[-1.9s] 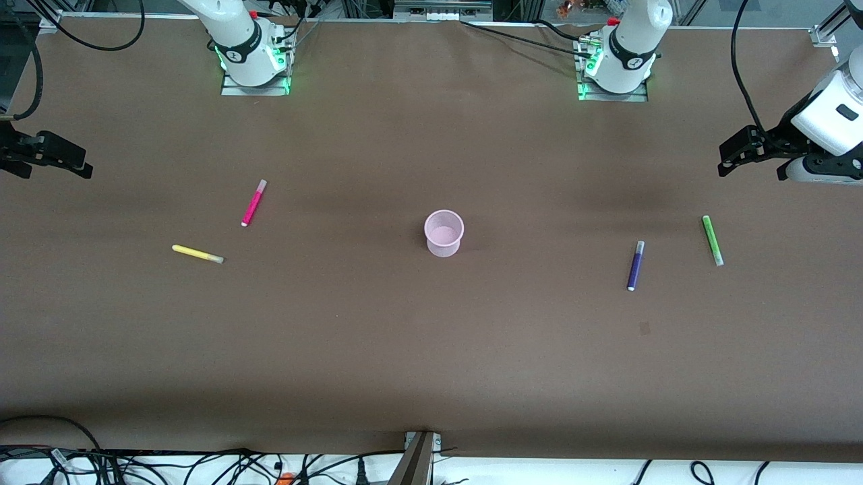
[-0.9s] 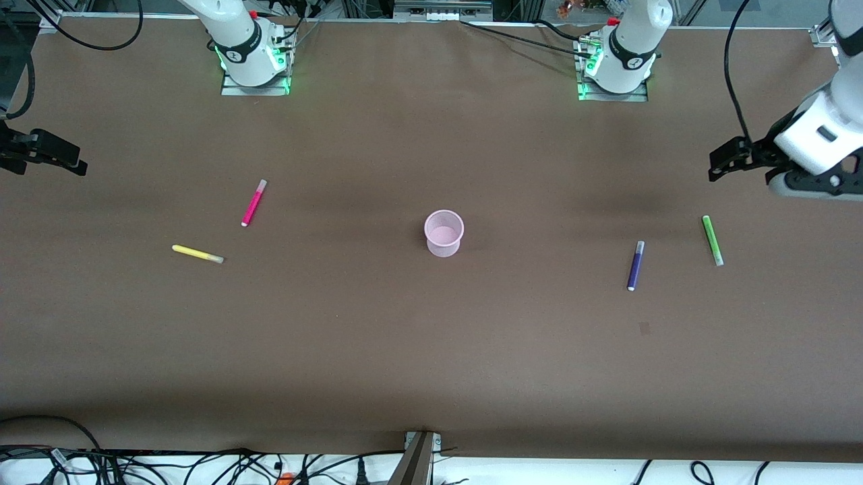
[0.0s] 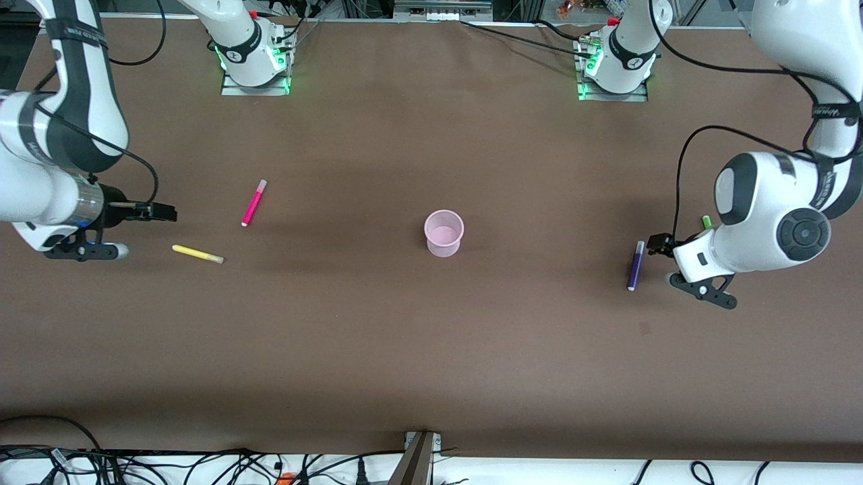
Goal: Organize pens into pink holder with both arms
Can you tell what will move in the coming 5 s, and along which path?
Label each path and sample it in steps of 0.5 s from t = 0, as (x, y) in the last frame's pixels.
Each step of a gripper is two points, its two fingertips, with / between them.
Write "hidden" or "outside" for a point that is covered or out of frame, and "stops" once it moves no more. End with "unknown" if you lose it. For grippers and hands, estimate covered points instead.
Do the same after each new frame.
pink pen: (254, 202) (254, 202) (254, 202) (254, 202) (253, 202) (248, 204) (232, 205) (226, 203) (220, 202) (229, 205) (246, 207)
purple pen: (635, 265) (635, 265) hidden hidden hidden hidden (508, 234) (474, 230) (440, 226) stops
robot's left gripper: (652, 251)/(689, 267) (628, 268)/(660, 288) (622, 269)/(652, 288) (627, 274)/(640, 283) (630, 278)/(636, 282) (589, 253)/(595, 258) (477, 223)/(481, 230) (418, 215)/(421, 223) (422, 223)/(423, 230) (422, 215)/(426, 241) (456, 212)/(466, 253)
robot's right gripper: (132, 216)/(173, 217) (173, 221)/(209, 223) (206, 223)/(240, 224) (219, 220)/(249, 222) (232, 220)/(254, 221) (239, 224)/(245, 225) (212, 225)/(219, 226) (200, 223)/(206, 224) (199, 223)/(206, 224) (199, 223)/(206, 224) (224, 225)/(231, 228)

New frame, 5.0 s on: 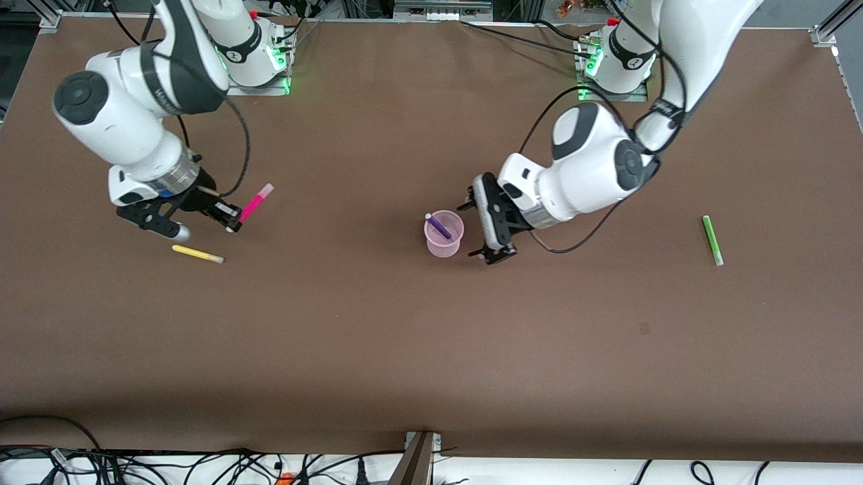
pink pen: (251, 207) (322, 220) (367, 227) (405, 231) (420, 228) (428, 234) (434, 234) stops
robot's left gripper: (461, 211)/(471, 252) (549, 204)/(565, 244) (638, 195)/(668, 231) (665, 196)/(713, 216) (717, 181)/(778, 193) (744, 163)/(804, 170) (730, 172)/(788, 179) (720, 182)/(778, 190) stops
robot's right gripper: (229, 226)/(235, 229) (297, 234)/(303, 237) (361, 240)/(366, 244) (376, 241)/(383, 245) (393, 231)/(399, 235) (401, 236)/(407, 240) (411, 233)/(416, 238) (414, 231)/(420, 235) (415, 225)/(426, 232) (407, 214)/(438, 236) (324, 215)/(361, 243)

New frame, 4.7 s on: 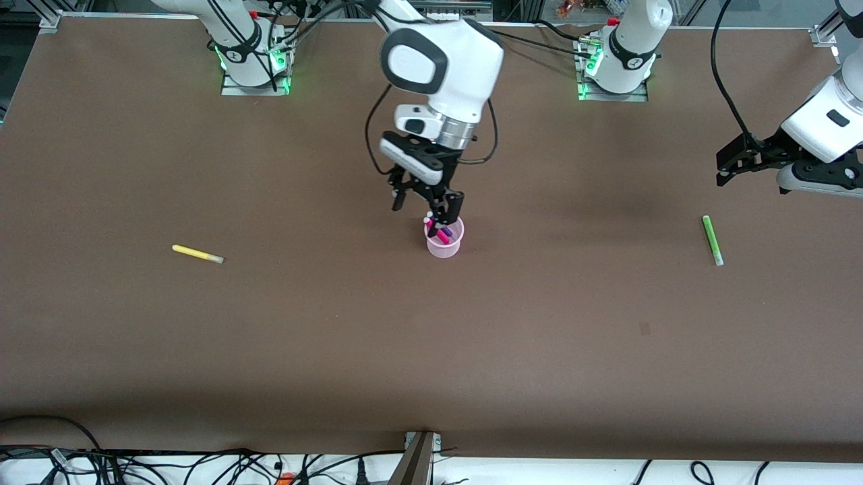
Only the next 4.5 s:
robot's right gripper: (395, 212)/(427, 237) (270, 220)/(312, 245) (138, 235)/(190, 239) (116, 227)/(165, 224) (105, 225)/(155, 223) (89, 226)/(136, 225) (57, 202)/(106, 200) (53, 194)/(104, 193) stops

